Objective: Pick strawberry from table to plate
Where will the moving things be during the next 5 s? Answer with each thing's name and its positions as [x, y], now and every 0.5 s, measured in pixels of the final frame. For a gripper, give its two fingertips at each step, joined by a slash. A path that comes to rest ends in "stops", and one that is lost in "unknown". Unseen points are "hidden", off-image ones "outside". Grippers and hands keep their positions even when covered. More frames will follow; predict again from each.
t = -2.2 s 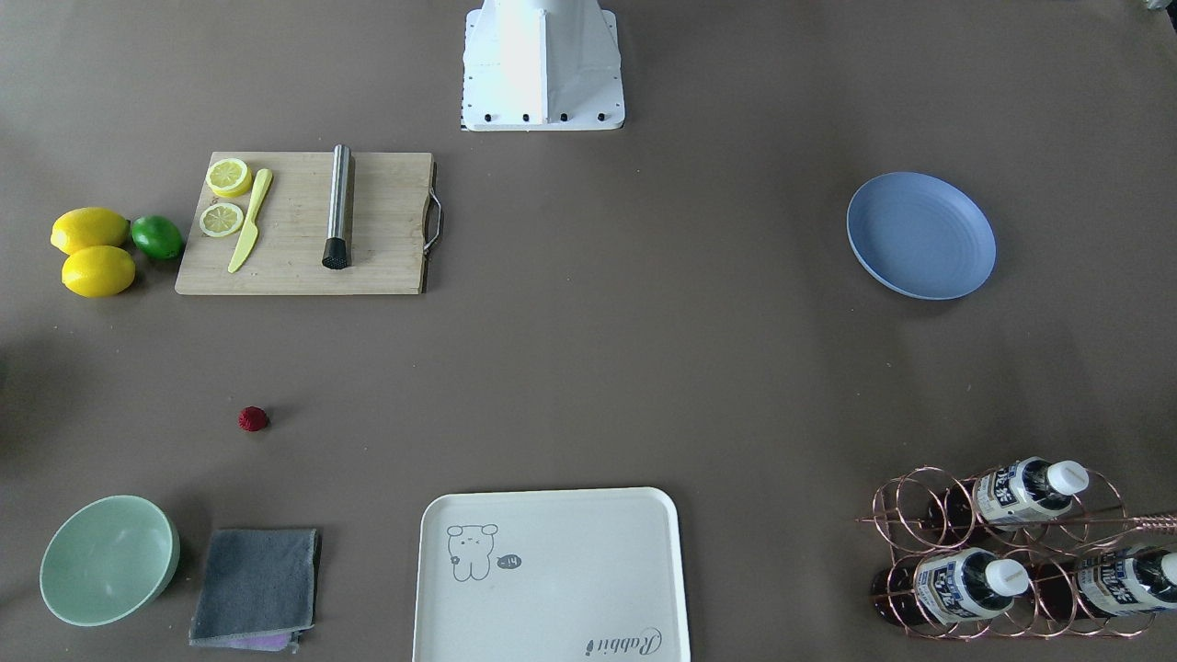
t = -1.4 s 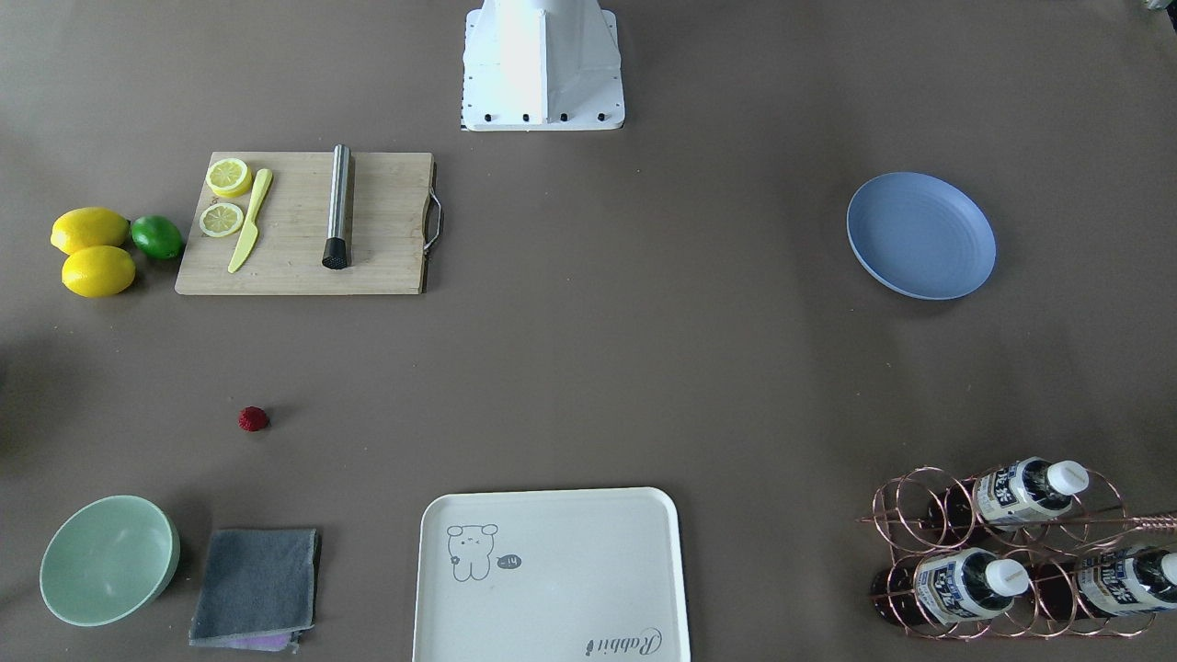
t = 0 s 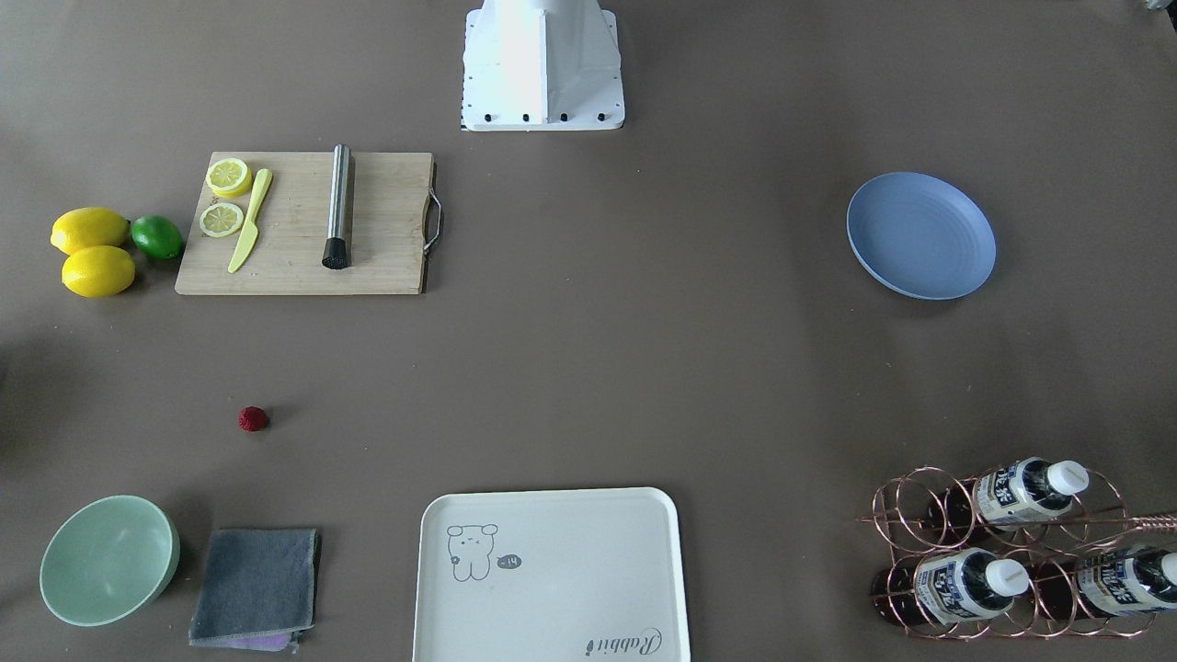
blue plate: [921, 235] [921, 235] [921, 235] [921, 235] [921, 235] [921, 235] [921, 235] [920, 237] [918, 238] [904, 242] [792, 273]
robot's left gripper: outside outside outside outside [1173, 205]/[1117, 198] [1084, 240]/[1033, 234] [1031, 270]/[986, 262] [1000, 270]/[962, 260] [991, 264]/[970, 257] [972, 256]/[968, 255] [882, 283]/[879, 282]

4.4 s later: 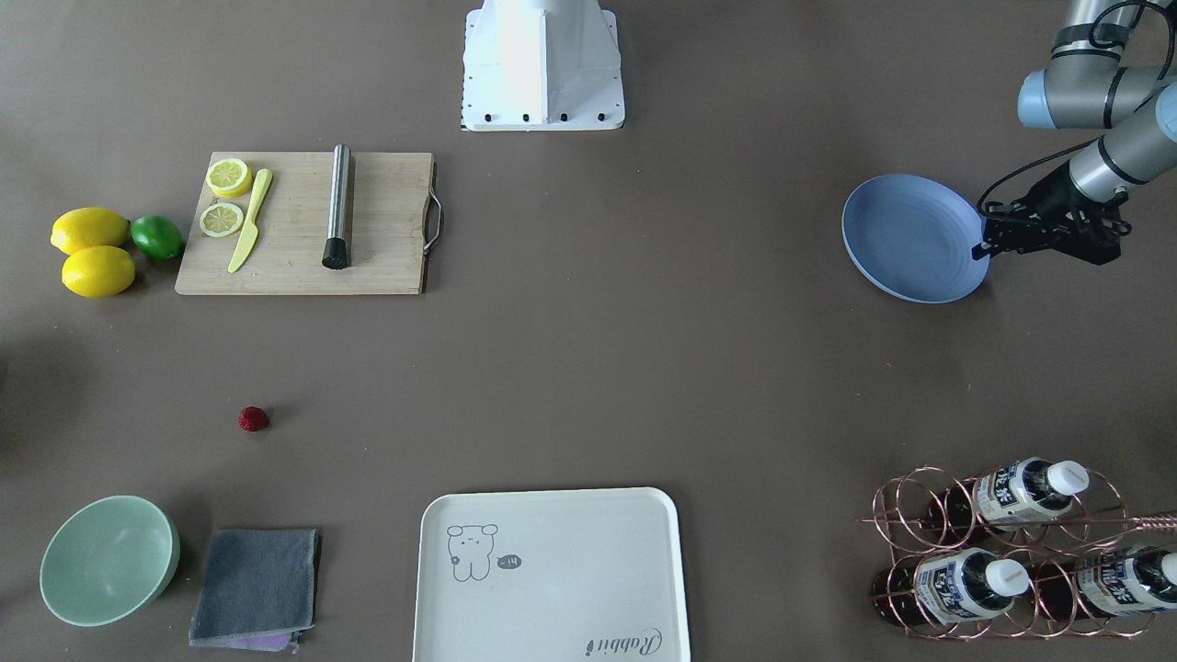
blue plate: [916, 239] [805, 270] [685, 289] [560, 303] [548, 307] stops
robot's left gripper: [975, 257]/[971, 256] [898, 279]/[896, 279] [730, 295]/[727, 294] [631, 295]/[628, 295] [616, 296]/[614, 296] [627, 297]/[607, 296] [664, 275]/[611, 275] [718, 271]/[662, 271] [797, 268]/[735, 265] [813, 264]/[750, 260] [815, 265]/[752, 262]
robot's right gripper: outside outside outside outside outside outside outside [140, 319]/[61, 334] [258, 381]/[187, 392] [280, 397]/[213, 408] [285, 407]/[226, 418]

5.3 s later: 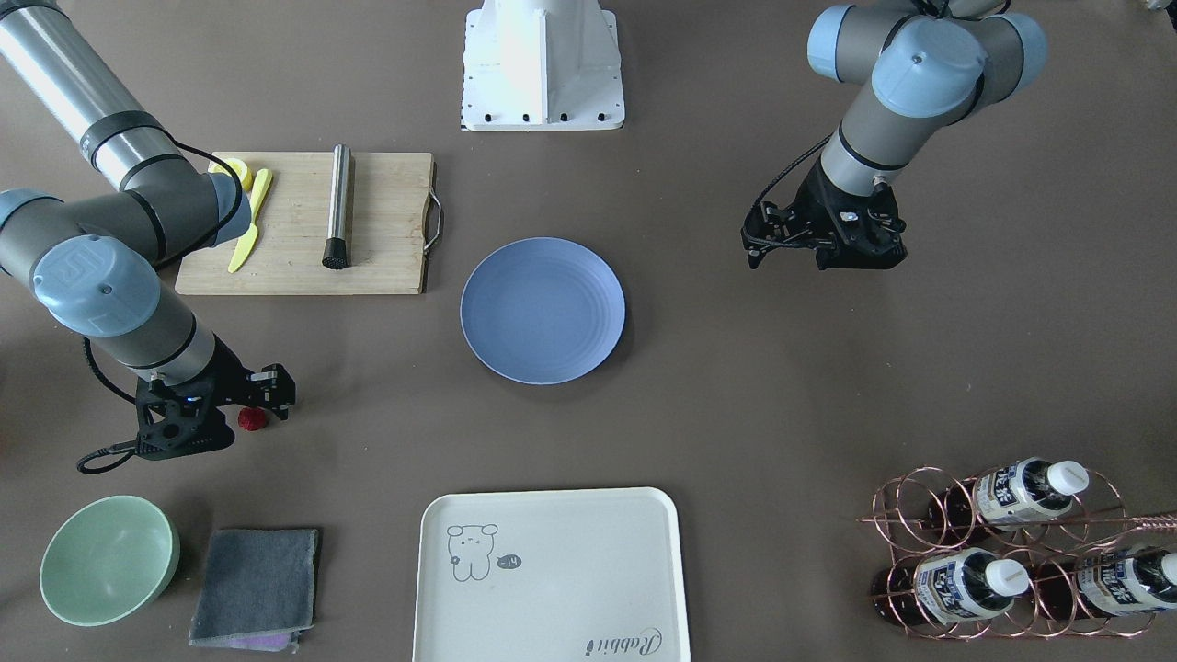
red strawberry: [252, 419] [253, 419] [287, 400] [386, 344] [485, 287] [514, 287] [528, 297] [533, 304] stops
robot's left gripper: [815, 265]/[753, 263] [817, 266]/[754, 264] [839, 271]/[776, 269] [934, 285]/[866, 278] [1011, 303]/[940, 292] [1018, 305]/[948, 294] [1019, 306]/[948, 295] [1018, 305]/[948, 295] [1015, 303]/[945, 292] [1046, 298]/[974, 287] [1171, 284]/[1089, 268]
robot's right gripper: [285, 414]/[228, 425] [278, 421]/[240, 428] [288, 425]/[263, 430] [384, 375]/[360, 377] [504, 292]/[481, 292] [540, 291]/[518, 292] [550, 304]/[528, 305] [549, 312]/[526, 313] [557, 315]/[516, 316] [493, 343]/[423, 348] [251, 357]/[172, 373]

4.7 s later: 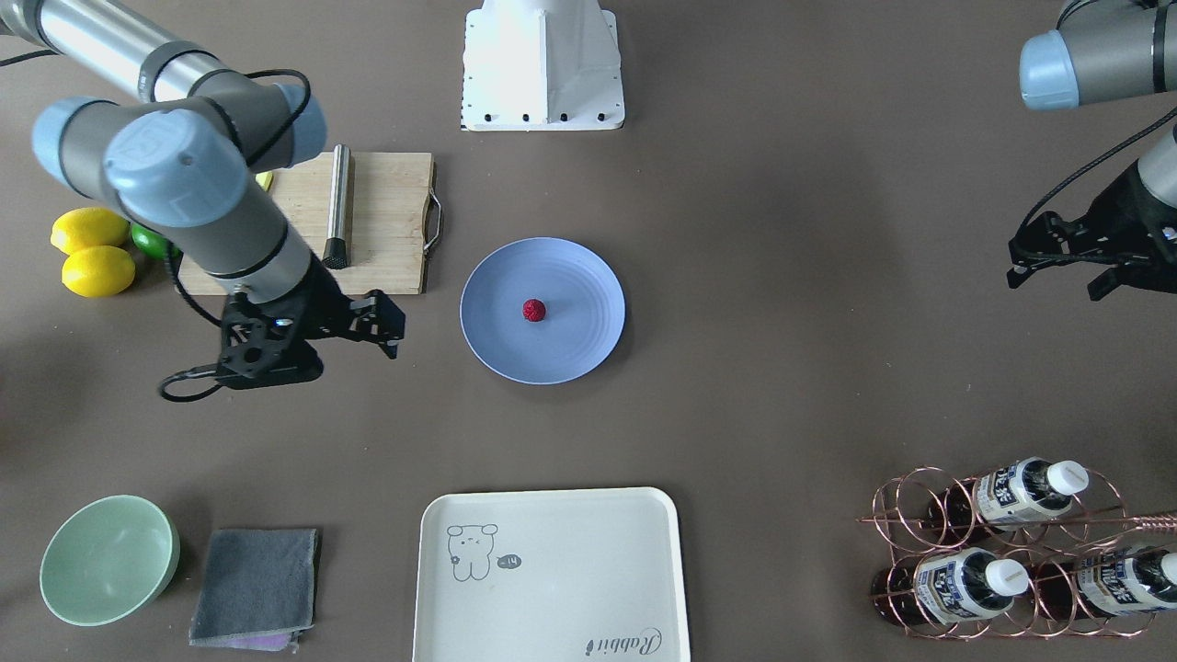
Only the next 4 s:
robot's left gripper: [1090, 295]/[1014, 283] outside/[1133, 250] outside outside outside outside outside outside outside
robot's right gripper: [395, 354]/[322, 363] [107, 356]/[21, 377] outside outside stops

